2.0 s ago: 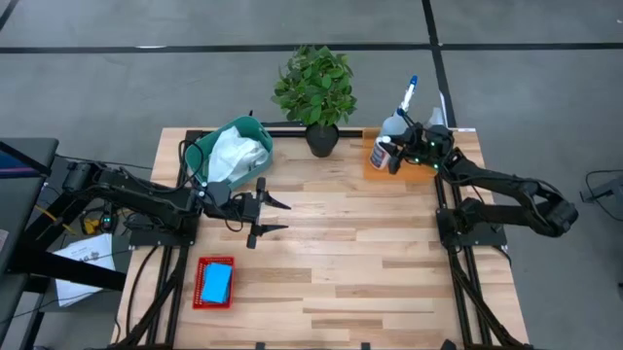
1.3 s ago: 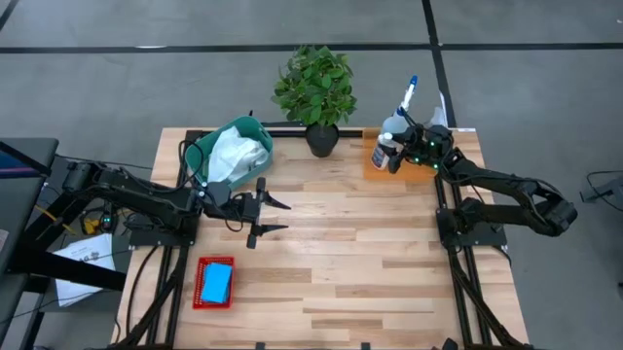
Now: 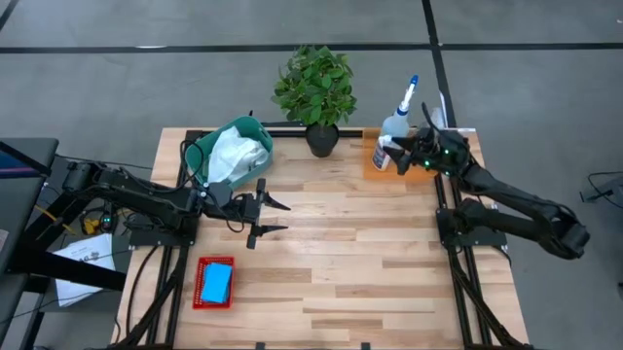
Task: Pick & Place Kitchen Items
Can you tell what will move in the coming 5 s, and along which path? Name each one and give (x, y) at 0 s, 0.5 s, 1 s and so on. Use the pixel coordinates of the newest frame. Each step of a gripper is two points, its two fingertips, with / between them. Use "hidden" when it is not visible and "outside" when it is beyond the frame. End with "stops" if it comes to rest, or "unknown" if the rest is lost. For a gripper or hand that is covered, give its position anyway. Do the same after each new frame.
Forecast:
robot's left gripper: (290, 211)/(288, 227) (290, 211)/(288, 227) (285, 207)/(283, 218) (272, 201)/(272, 202) (263, 201)/(263, 202) (255, 211)/(255, 211) (245, 212)/(245, 212) (242, 213)/(242, 213) (244, 206)/(244, 206) (244, 210)/(244, 210) (247, 211)/(247, 212)
robot's right gripper: (383, 145)/(391, 137) (382, 175)/(384, 169) (383, 199)/(383, 199) (390, 210)/(390, 210) (390, 215)/(390, 215) (388, 214)/(388, 214) (389, 213)/(389, 213) (388, 213)/(388, 213) (383, 219)/(383, 219) (380, 219)/(380, 219) (368, 212)/(368, 212)

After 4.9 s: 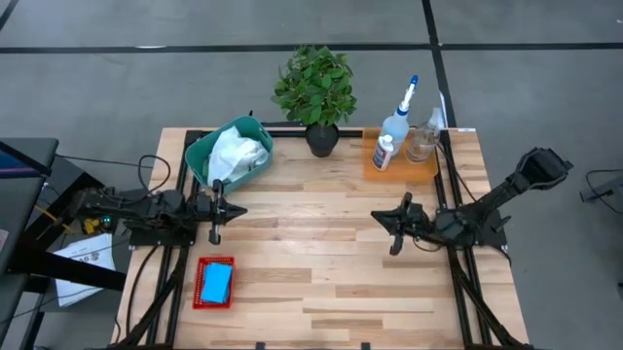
robot's right gripper: (372, 213)/(372, 213) (373, 210)/(373, 210) (378, 219)/(378, 219) (388, 216)/(388, 216) (390, 209)/(390, 209) (390, 203)/(390, 202) stops

